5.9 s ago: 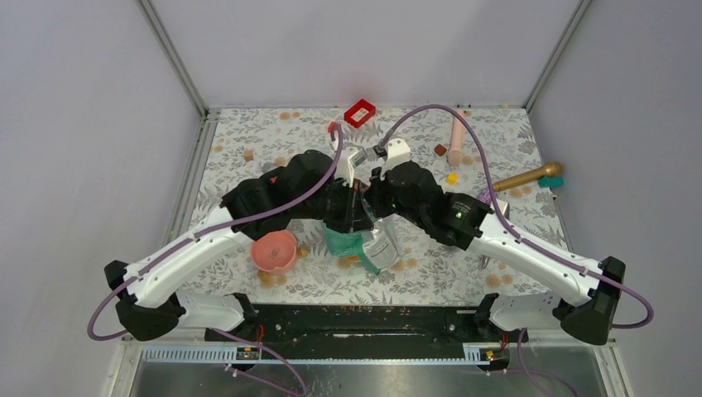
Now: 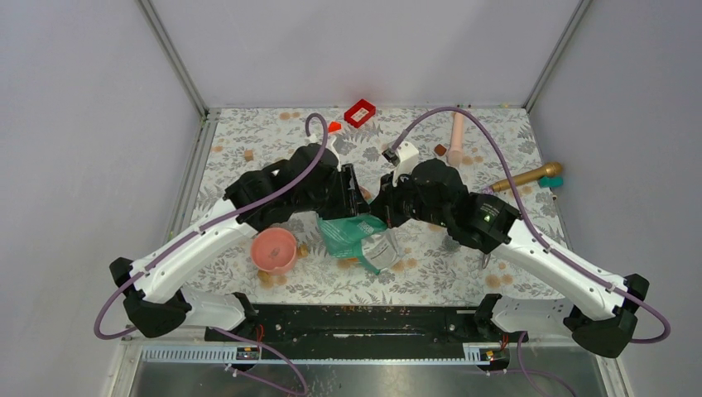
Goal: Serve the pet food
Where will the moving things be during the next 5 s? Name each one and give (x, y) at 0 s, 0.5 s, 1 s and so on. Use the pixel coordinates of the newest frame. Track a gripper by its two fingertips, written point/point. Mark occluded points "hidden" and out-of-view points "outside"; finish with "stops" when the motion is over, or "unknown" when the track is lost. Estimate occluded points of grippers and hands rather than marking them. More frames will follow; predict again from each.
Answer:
robot's left gripper: (355, 211)/(368, 209) (356, 216)/(364, 211) (366, 213)/(366, 213) (373, 222)/(373, 222) (351, 221)/(351, 221) (337, 237)/(340, 237) (346, 233)/(348, 233) (346, 231)/(357, 233) (352, 205)/(369, 205) (357, 205)/(365, 204) (362, 203)/(362, 203)
robot's right gripper: (368, 208)/(368, 208) (368, 212)/(368, 212) (369, 215)/(369, 215) (376, 200)/(376, 200) (381, 198)/(381, 198) (370, 205)/(370, 205) (374, 211)/(380, 204) (375, 209)/(376, 207) (372, 211)/(374, 208) (370, 211)/(372, 209) (366, 212)/(372, 207)

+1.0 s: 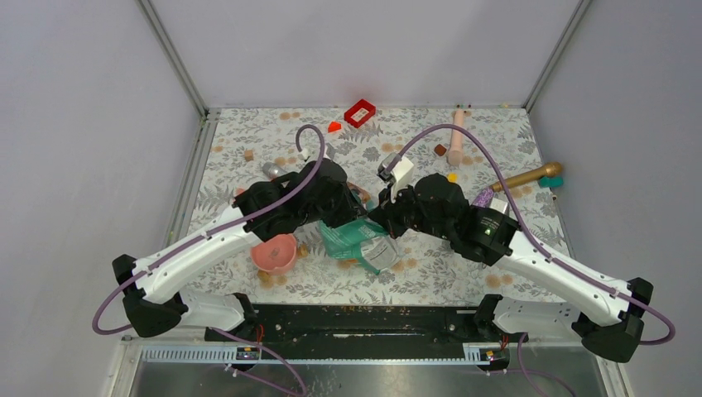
robot's left gripper: (366, 213)/(366, 213) (373, 224)/(373, 224) (349, 221)/(349, 221) (338, 236)/(341, 237) (347, 233)/(349, 233) (345, 230)/(357, 233) (353, 205)/(369, 205) (358, 205)/(365, 204) (362, 203)/(362, 203) (362, 208)/(362, 208) (361, 210)/(361, 210)
robot's right gripper: (369, 214)/(369, 214) (377, 199)/(377, 199) (380, 198)/(380, 198) (370, 205)/(370, 205) (375, 211)/(381, 205) (375, 209)/(376, 207) (372, 210)/(374, 208) stops

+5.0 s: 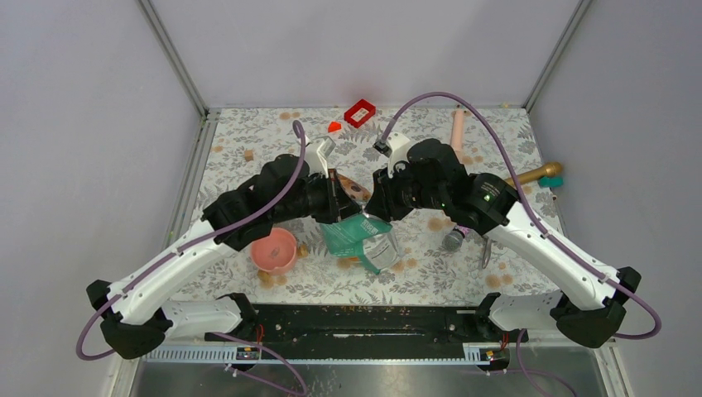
robot's left gripper: (361, 210)/(361, 210) (362, 212)/(362, 212) (362, 212)/(362, 212) (357, 217)/(357, 217) (358, 217)/(358, 217) (358, 216)/(358, 216) (359, 217)/(359, 217) (347, 213)/(359, 216) (347, 217)/(354, 218) (354, 216)/(356, 215) (364, 207)/(364, 207)
robot's right gripper: (367, 208)/(372, 204) (370, 207)/(370, 207) (373, 202)/(373, 202) (361, 208)/(366, 205) (366, 200)/(373, 196) (367, 208)/(375, 203) (369, 210)/(370, 209) (363, 211)/(363, 211) (355, 214)/(355, 214) (355, 211)/(355, 211) (366, 203)/(366, 203)

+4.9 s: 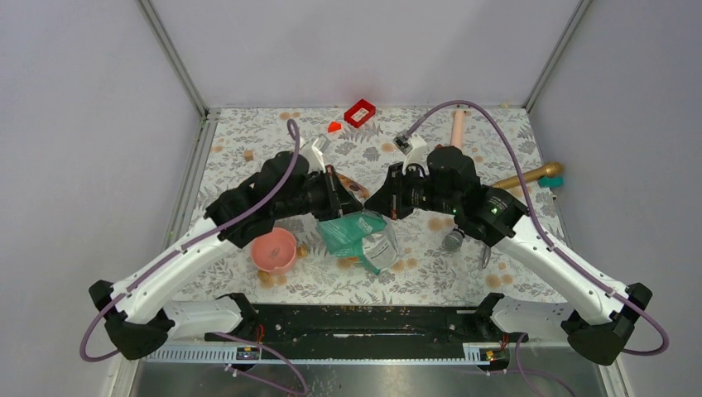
teal pet food bag: (358, 224) (360, 219) (363, 215) (370, 210) (378, 205) (385, 201) stops
robot's left gripper: (364, 208)/(364, 208) (367, 231)/(367, 231) (320, 232)/(333, 232) (329, 233)/(341, 231) (356, 192)/(366, 192) (360, 173)/(379, 173) (380, 182)/(396, 182) (387, 183)/(394, 182) (392, 180)/(392, 180) (403, 222)/(403, 222) (363, 190)/(376, 194)
robot's right gripper: (366, 204)/(366, 204) (383, 190)/(383, 190) (386, 191)/(386, 191) (368, 200)/(368, 200) (374, 192)/(374, 192) (400, 176)/(400, 176) (402, 179)/(402, 179) (397, 181)/(397, 181) (393, 178)/(393, 178) (403, 160)/(403, 160) (404, 168)/(415, 165)

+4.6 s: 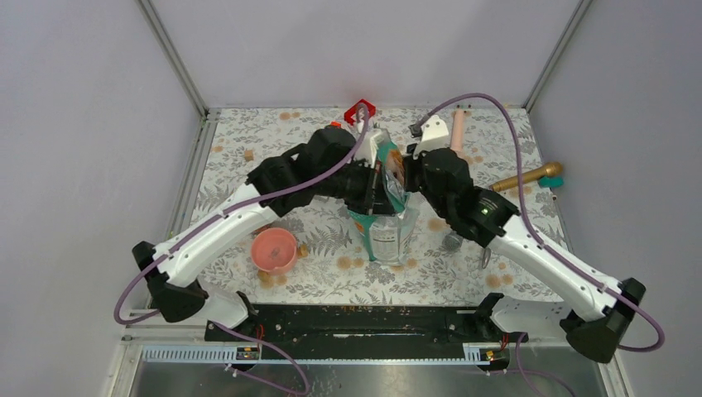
robot's left gripper: (395, 212)/(395, 212) (361, 184)/(378, 187) (370, 181)/(386, 181) (376, 174)/(389, 173) (390, 179)/(390, 179) (388, 182)/(388, 182) (382, 183)/(382, 183) (379, 185)/(379, 185) (378, 218)/(378, 218) (353, 197)/(366, 196) (356, 195)/(371, 191)
robot's right gripper: (405, 161)/(405, 161) (392, 174)/(406, 170) (391, 181)/(397, 180) (393, 183)/(402, 181) (391, 188)/(397, 186) (390, 187)/(396, 185) (388, 185)/(394, 184) (388, 182)/(388, 182) (394, 162)/(394, 162) (373, 180)/(373, 180) (367, 186)/(367, 186)

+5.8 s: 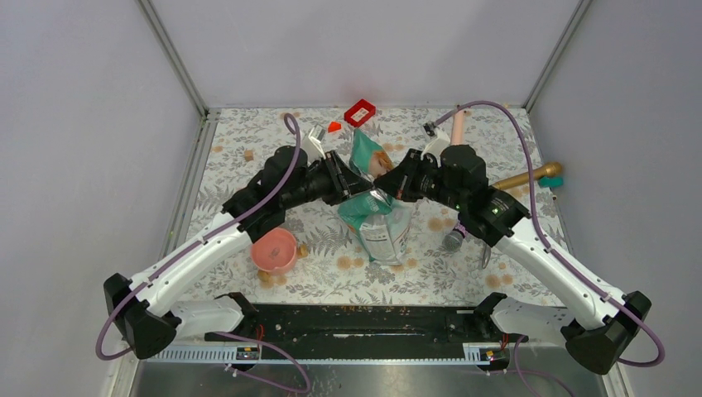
robot's left gripper: (372, 187)/(374, 186) (374, 190)/(374, 190) (374, 200)/(374, 200) (367, 212)/(368, 212) (360, 196)/(374, 195) (369, 190)/(379, 189) (379, 188)/(379, 188) (378, 191)/(378, 191) (377, 192)/(377, 192) (384, 197)/(384, 197) (390, 203)/(390, 203)
robot's right gripper: (374, 182)/(374, 182) (375, 183)/(375, 183) (378, 181)/(378, 181) (387, 174)/(387, 174) (378, 188)/(381, 188) (387, 188)/(398, 185) (379, 193)/(390, 189) (382, 192)/(387, 190) (383, 188)/(383, 188) (380, 184)/(380, 184) (378, 172)/(380, 172)

